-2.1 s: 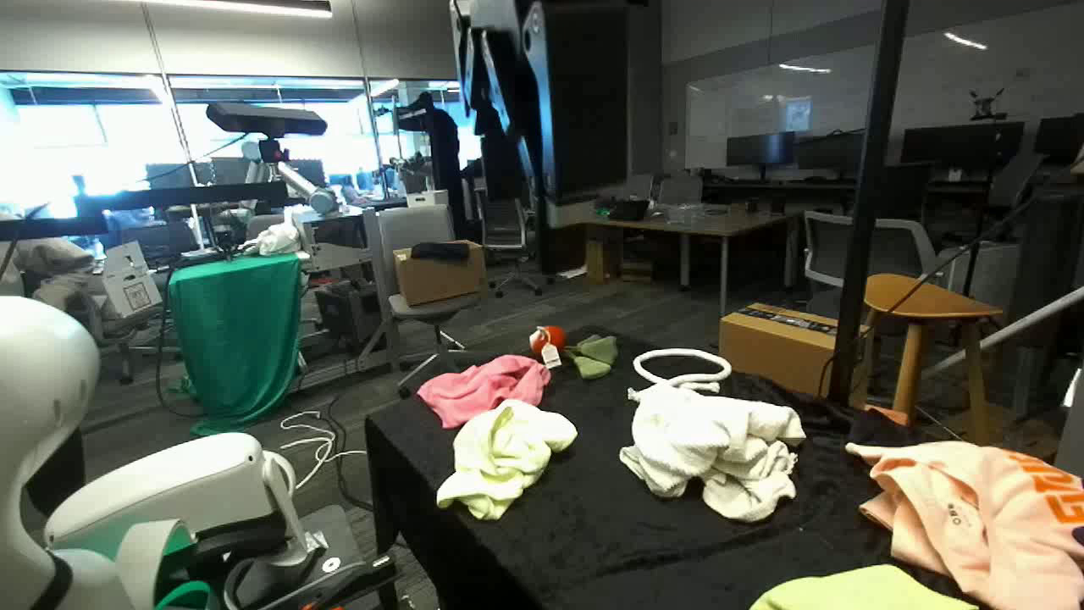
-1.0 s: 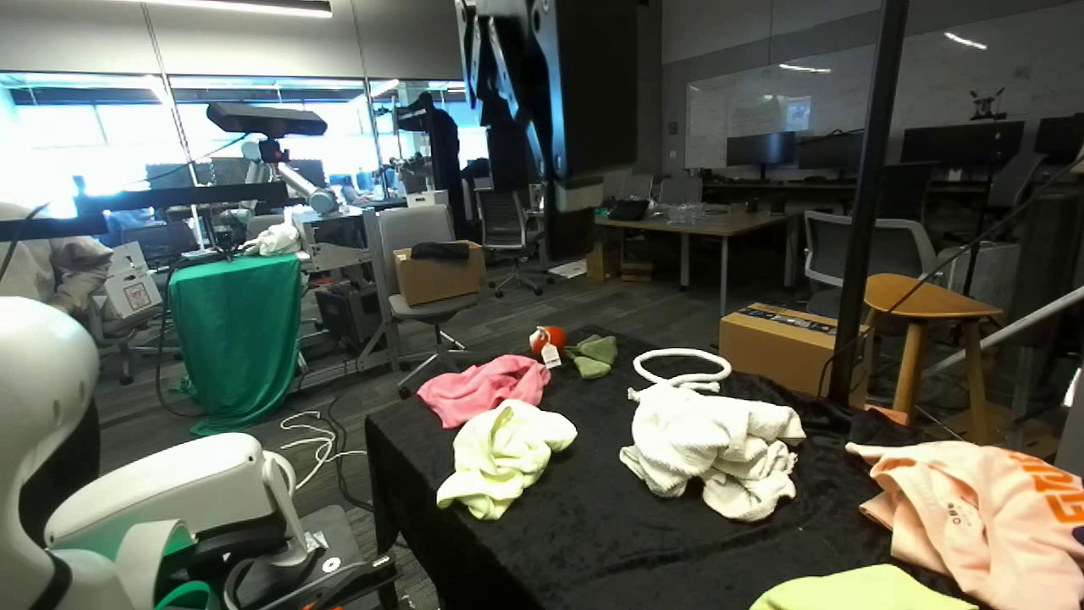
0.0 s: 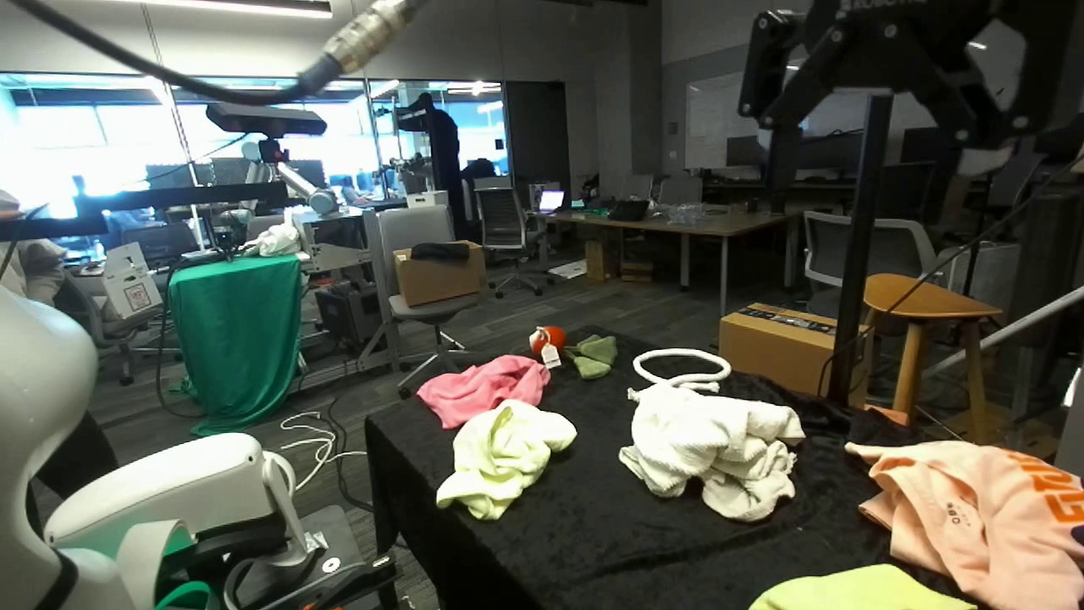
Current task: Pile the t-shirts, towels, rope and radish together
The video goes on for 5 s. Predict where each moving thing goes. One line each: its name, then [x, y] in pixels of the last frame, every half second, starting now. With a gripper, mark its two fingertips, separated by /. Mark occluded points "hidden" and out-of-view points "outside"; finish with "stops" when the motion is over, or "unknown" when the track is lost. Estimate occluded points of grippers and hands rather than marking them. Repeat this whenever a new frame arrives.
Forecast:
gripper: [943, 220]/[789, 191] [942, 274]/[818, 236] [903, 308]/[817, 266] [918, 367]/[846, 318] [935, 414]/[870, 359] [954, 474]/[891, 414] [945, 516]/[885, 454] [960, 537]/[898, 473] [990, 550]/[926, 485] [992, 556]/[928, 492] [969, 543]/[939, 512]

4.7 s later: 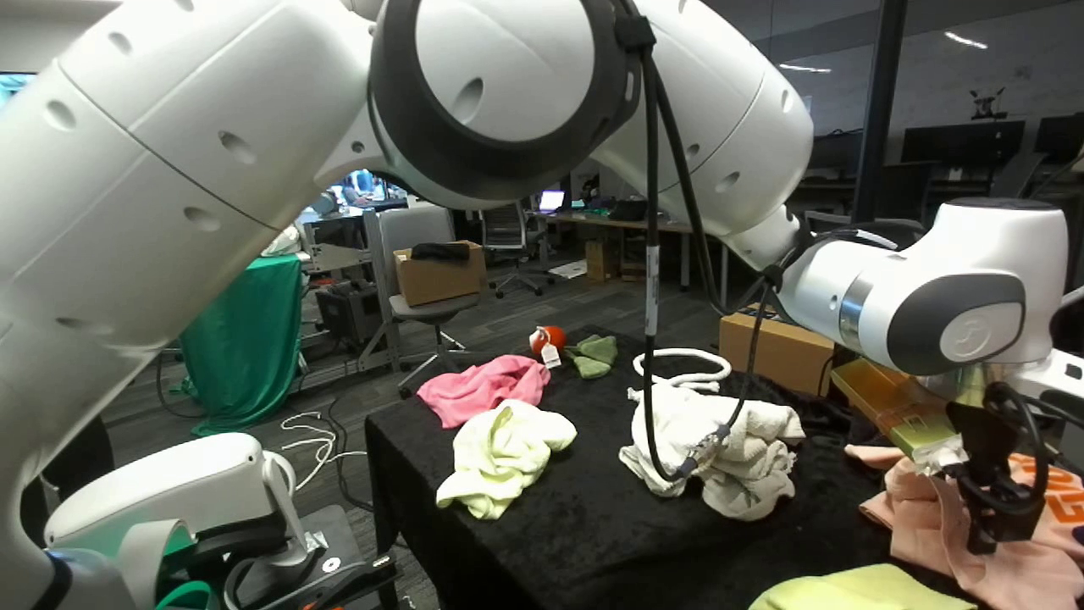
peach t-shirt with orange lettering: [989, 524] [987, 523] [984, 517] [983, 432] [982, 347] [877, 322] [785, 301] [749, 301] [731, 394] [727, 432] [727, 432]
gripper: [983, 552]/[934, 501] [951, 531]/[938, 517] [940, 494]/[935, 490] [1036, 405]/[1029, 401] [1019, 295]/[1010, 292] [879, 254]/[871, 252] [791, 249]/[785, 247] [749, 253]/[744, 251] [739, 273]/[718, 264] [762, 278]/[704, 256] [763, 277]/[697, 257]

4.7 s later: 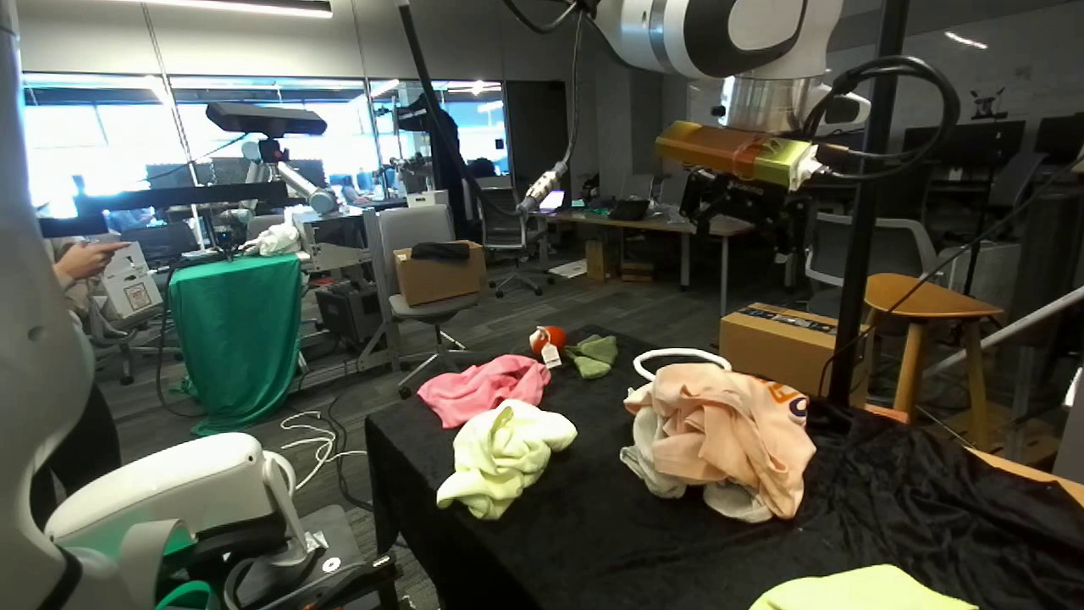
gripper: [769, 277]/[704, 254] [760, 280]/[694, 261] [776, 324]/[708, 297] [796, 402]/[734, 355] [795, 475]/[750, 413] [806, 523]/[769, 452] [810, 563]/[780, 485] [810, 595]/[783, 512] outside/[777, 532] outside/[792, 565] outside/[855, 578]

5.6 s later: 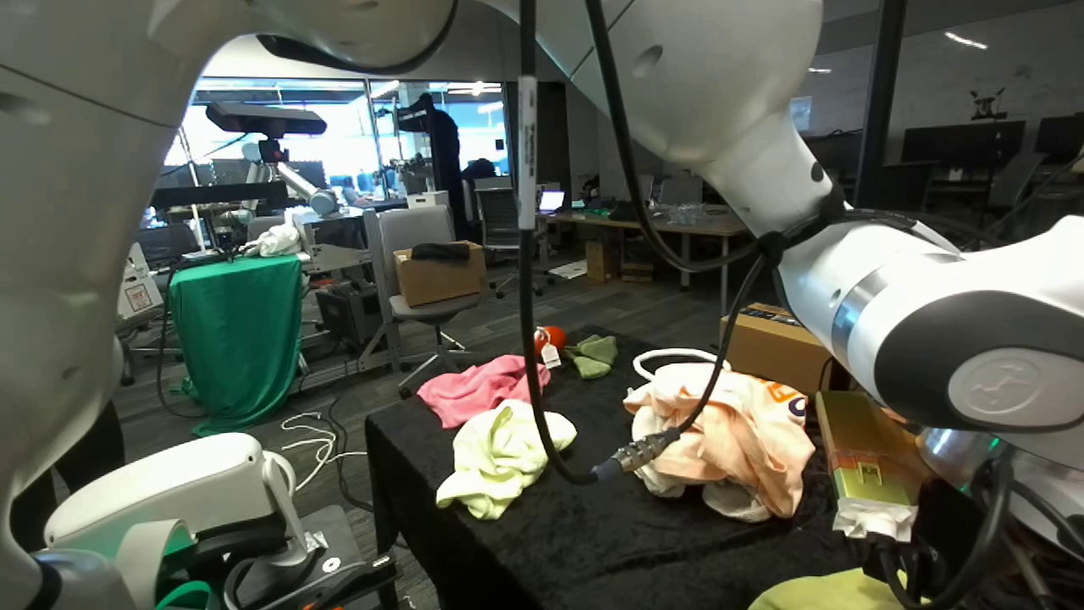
yellow-green cloth: [860, 593] [860, 593] [860, 593] [860, 593] [857, 593] [847, 586] [860, 574] [931, 538] [964, 451] [918, 362] [855, 321]
gripper: outside/[876, 584] outside/[868, 576] outside/[851, 557] outside/[839, 554] outside/[833, 559] outside/[833, 588] [848, 594]/[846, 588] [893, 498]/[890, 493] [913, 381]/[908, 377] [860, 299]/[855, 296] [809, 269]/[805, 266]

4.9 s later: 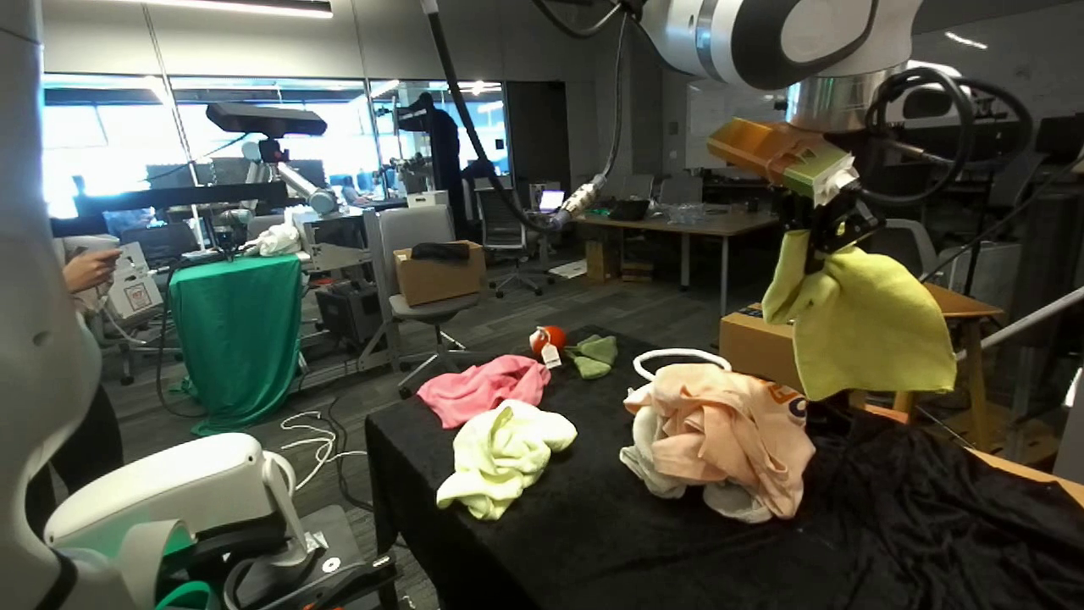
yellow-green cloth: [860, 322] [818, 317] [776, 312] [741, 315] [722, 315] [726, 328] [705, 369] stops
gripper: [814, 271]/[810, 269] [771, 260]/[767, 258] [735, 271]/[732, 270] [709, 286]/[705, 286] [695, 286]/[692, 286] [698, 296]/[692, 295] [716, 295]/[680, 289] [719, 295]/[667, 286] [699, 302]/[647, 296] [661, 313]/[612, 306] [633, 337]/[584, 326]

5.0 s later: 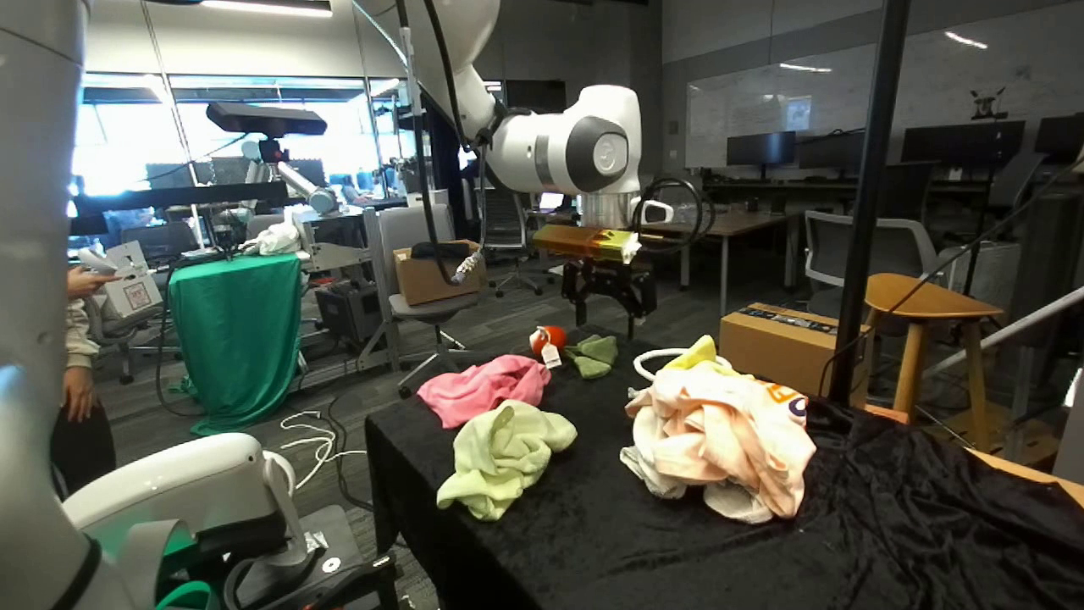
gripper: [633, 337]/[584, 326] [602, 397]/[556, 377] [571, 448]/[530, 417] [548, 443]/[513, 410] [528, 433]/[497, 400] [512, 424]/[483, 394] [516, 428]/[487, 400] [536, 432]/[505, 408] [504, 435]/[476, 415] [489, 433]/[469, 418] [498, 430]/[494, 427]

